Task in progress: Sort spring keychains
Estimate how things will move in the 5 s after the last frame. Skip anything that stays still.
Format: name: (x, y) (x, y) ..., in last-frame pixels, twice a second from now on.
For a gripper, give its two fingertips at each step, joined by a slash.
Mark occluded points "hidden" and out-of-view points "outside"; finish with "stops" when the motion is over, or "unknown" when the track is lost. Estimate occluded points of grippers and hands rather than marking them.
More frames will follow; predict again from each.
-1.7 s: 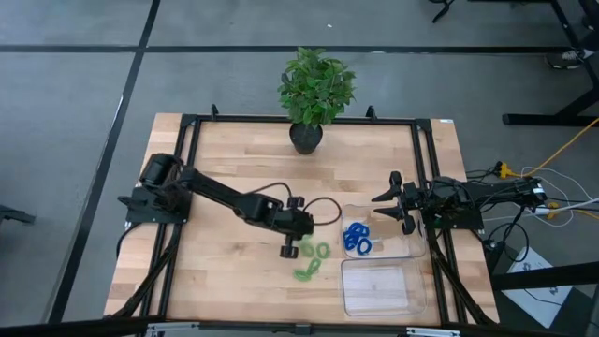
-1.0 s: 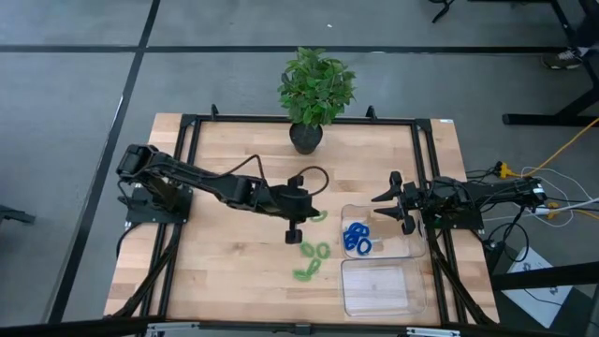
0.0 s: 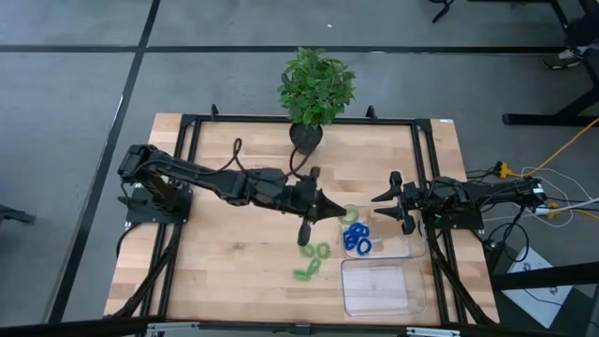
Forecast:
green spring keychain: (348, 215) (355, 210) (366, 226) (371, 247) (377, 273) (371, 268) (367, 264) (364, 270) (358, 288) (376, 287) (381, 286)
robot's left gripper: (347, 212)/(347, 212) (351, 204)/(351, 204) (363, 227)/(363, 227) (370, 247)/(370, 247) (379, 271)/(379, 271) (372, 267)/(372, 267) (368, 263)/(368, 263) (364, 269)/(363, 270) (357, 285)/(356, 287) (364, 265)/(360, 275) (338, 238)/(337, 248)

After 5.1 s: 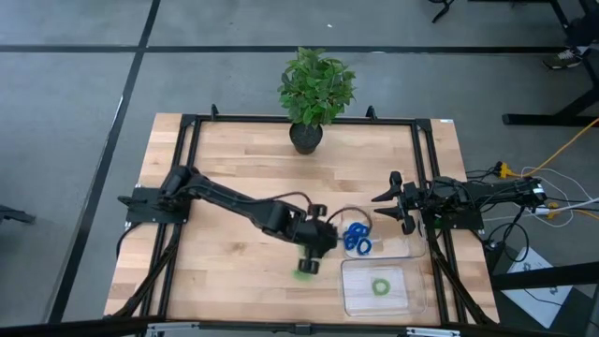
green spring keychain: (307, 249) hidden hidden hidden hidden hidden hidden hidden (340, 205) (346, 211) (363, 226)
robot's left gripper: (328, 239)/(327, 249) (306, 238)/(302, 246) (307, 239)/(304, 246) (309, 241)/(306, 247) (301, 243)/(300, 245) (300, 243)/(300, 244) (309, 233)/(309, 233) (323, 206)/(323, 206) (332, 201)/(332, 202) (333, 202)/(333, 202) (357, 227)/(357, 227)

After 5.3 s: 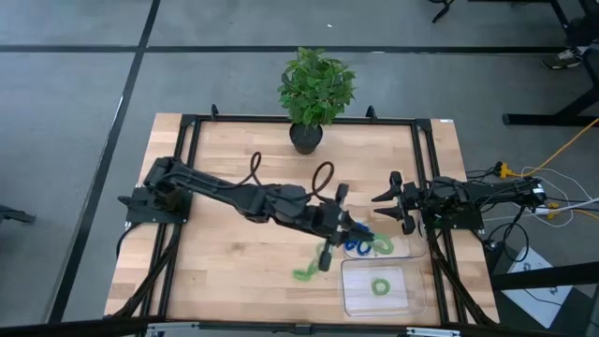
green spring keychain: (382, 244) (388, 254) (373, 274) (363, 283) (357, 283) (352, 284) stops
robot's left gripper: (374, 237)/(374, 237) (382, 249)/(382, 249) (369, 275)/(369, 275) (363, 276)/(363, 278) (370, 269)/(369, 276) (359, 257)/(356, 265) (327, 207)/(325, 217) (299, 188)/(298, 197) (292, 207)/(292, 214) (301, 234)/(300, 241) (291, 267)/(288, 273)

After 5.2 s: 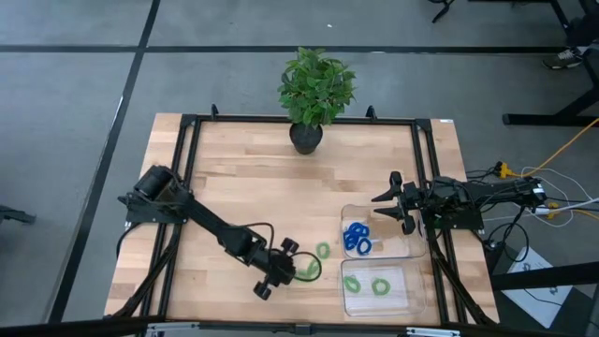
green spring keychain: (301, 275) (301, 275) (301, 275) (303, 269) (308, 258) (322, 228) (333, 199) (351, 198) (362, 209) (366, 223) (367, 239)
robot's left gripper: (295, 274)/(291, 280) (296, 278)/(292, 283) (298, 273)/(295, 278) (301, 269)/(298, 275) (305, 266)/(305, 267) (323, 234)/(323, 235) (329, 199)/(329, 200) (348, 203)/(348, 204) (365, 220)/(365, 221) (366, 233)/(366, 234) (367, 238)/(367, 239)

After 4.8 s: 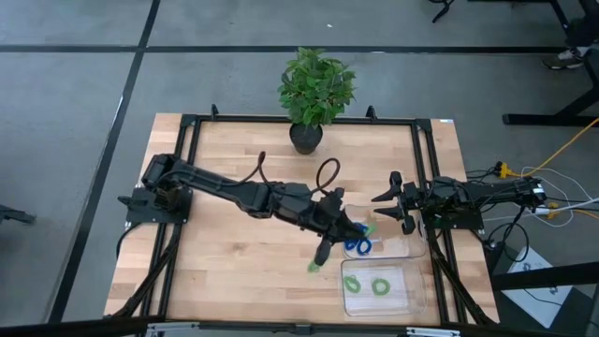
green spring keychain: (368, 231) (365, 251) (363, 271) (360, 290) (369, 284) (373, 279) (373, 283) (375, 281) (367, 284) (359, 288) (358, 288)
robot's left gripper: (367, 237)/(367, 237) (371, 242)/(371, 243) (375, 264)/(375, 265) (360, 294)/(360, 294) (368, 287)/(367, 291) (372, 284)/(370, 292) (373, 285)/(368, 294) (375, 280)/(369, 290) (365, 276)/(360, 286) (363, 274)/(357, 284) (338, 241)/(334, 252)

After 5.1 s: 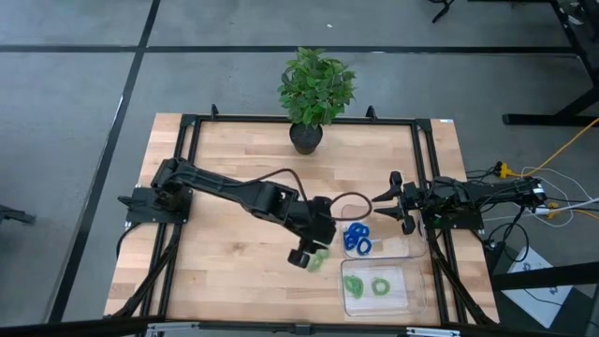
green spring keychain: (323, 250) (323, 250) (323, 250) (323, 250) (323, 250) (320, 248) (314, 243) (316, 228) (325, 204) (332, 189) (340, 209)
robot's left gripper: (331, 237)/(327, 248) (318, 236)/(315, 245) (320, 230)/(319, 240) (323, 233)/(323, 243) (323, 241)/(322, 250) (319, 244)/(319, 247) (314, 239)/(314, 239) (316, 225)/(316, 225) (327, 198)/(327, 198) (329, 184)/(329, 185) (335, 202)/(335, 203)

